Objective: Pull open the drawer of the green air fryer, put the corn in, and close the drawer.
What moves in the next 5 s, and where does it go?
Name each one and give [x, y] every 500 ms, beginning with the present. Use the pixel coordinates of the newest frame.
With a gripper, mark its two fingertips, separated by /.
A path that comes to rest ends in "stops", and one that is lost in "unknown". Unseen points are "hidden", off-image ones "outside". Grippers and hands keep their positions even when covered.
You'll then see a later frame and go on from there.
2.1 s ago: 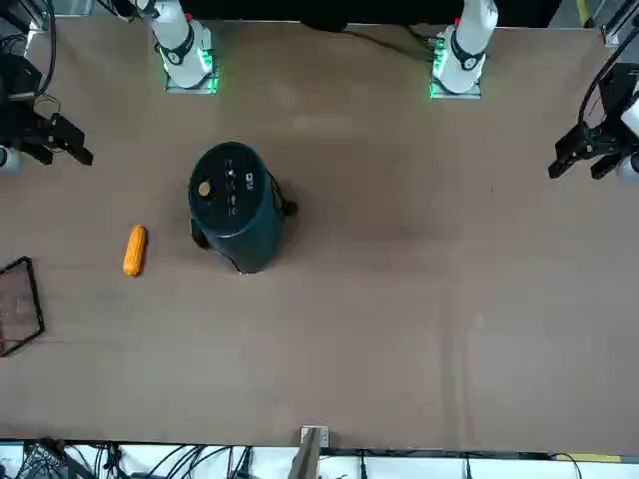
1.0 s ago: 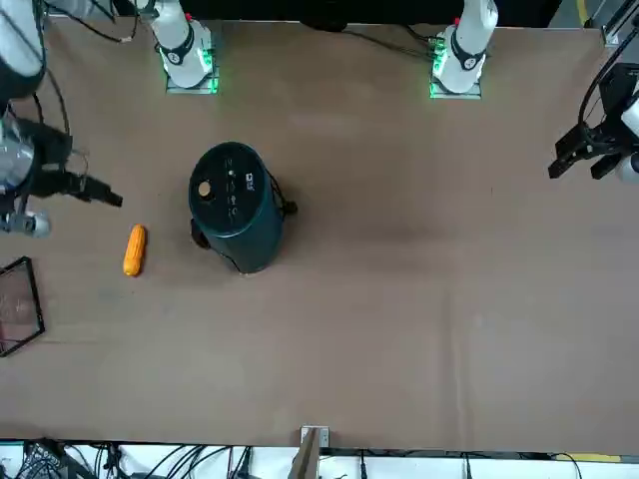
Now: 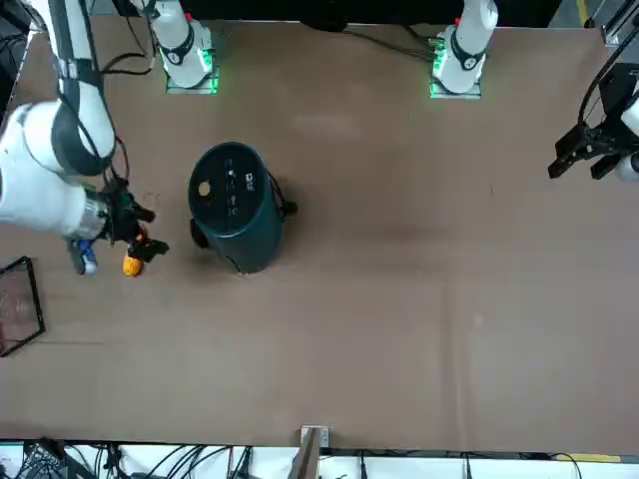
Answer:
green air fryer drawer: [224, 237] [224, 237] [224, 237] [224, 237] [224, 237] [223, 237] [222, 237] [218, 237] [204, 237] [196, 237] [196, 237]
left gripper: [154, 217]/[168, 247] [169, 222]/[176, 256] [184, 222]/[188, 255] [193, 217]/[198, 249] [196, 214]/[201, 244] [196, 218]/[201, 244] [196, 222]/[201, 244] [193, 226]/[197, 244] [180, 229]/[182, 247] [171, 229]/[173, 247] [169, 229]/[171, 248]

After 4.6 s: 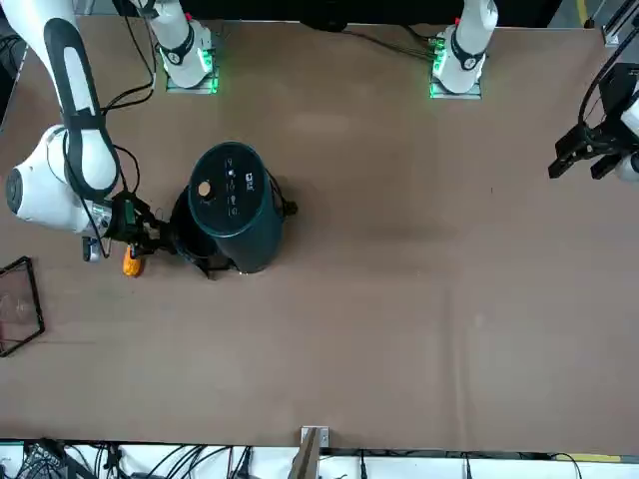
yellow corn cob: [135, 250] [135, 250] [135, 250] [135, 250] [135, 250] [135, 250] [135, 250] [131, 253] [127, 248] [141, 235] [163, 225]
left gripper: [171, 229]/[173, 247] [169, 230]/[171, 249] [148, 227]/[155, 250] [127, 224]/[139, 252] [129, 236]/[138, 251] [131, 249]/[137, 250] [137, 253]/[142, 254] [137, 257]/[142, 259] [134, 251]/[139, 254] [148, 237]/[153, 241] [170, 228]/[175, 230]

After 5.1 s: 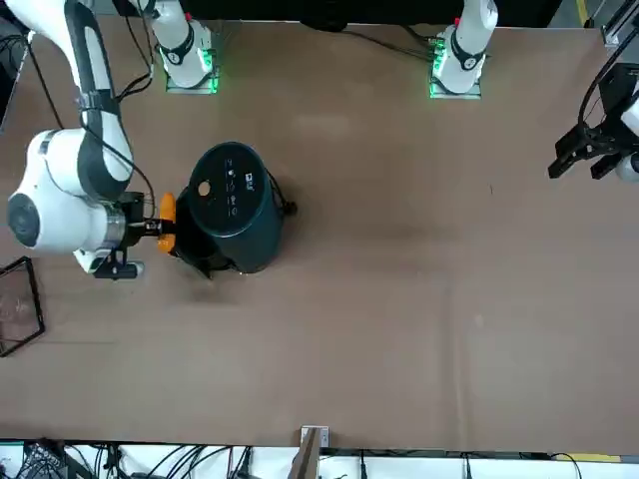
yellow corn cob: [167, 223] [176, 222] [184, 221] hidden hidden hidden hidden hidden hidden hidden hidden
left gripper: [174, 226]/[179, 228] [182, 225]/[187, 227] [190, 226]/[195, 228] [168, 225]/[178, 234] [147, 224]/[161, 241] [135, 224]/[151, 248] [147, 223]/[157, 254] [153, 223]/[158, 256] [157, 222]/[161, 256] [162, 224]/[165, 256] [165, 226]/[168, 258]

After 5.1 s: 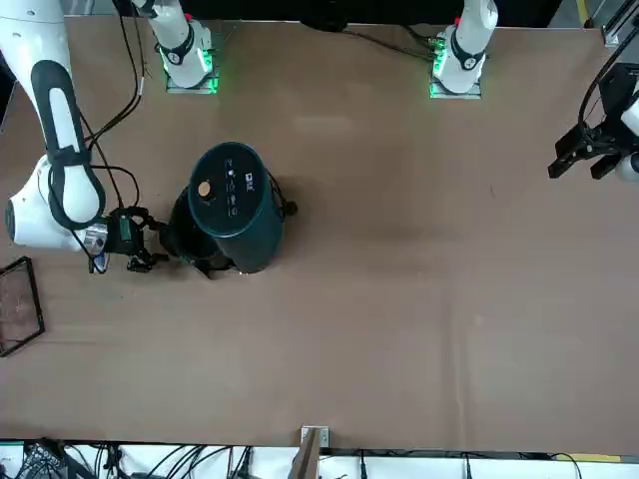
green air fryer drawer: [196, 237] [196, 237] [196, 237] [198, 238] [203, 238] [207, 238] [211, 238] [214, 238] [216, 238] stops
left gripper: [166, 227]/[169, 258] [166, 230]/[170, 257] [166, 230]/[171, 257] [168, 233]/[172, 254] [173, 234]/[177, 253] [178, 234]/[182, 253] [183, 234]/[187, 252] [187, 233]/[191, 251] [190, 233]/[194, 250] [195, 232]/[198, 250] [196, 232]/[200, 249]

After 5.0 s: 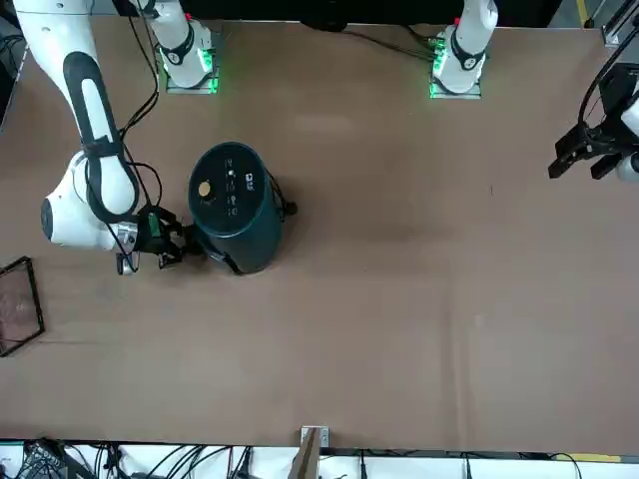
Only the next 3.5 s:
left gripper: [196, 232]/[200, 249] [199, 231]/[202, 249] [200, 231]/[203, 249] [196, 227]/[202, 252] [180, 220]/[187, 251] [137, 199]/[154, 226] [92, 188]/[120, 204] [47, 177]/[87, 182]

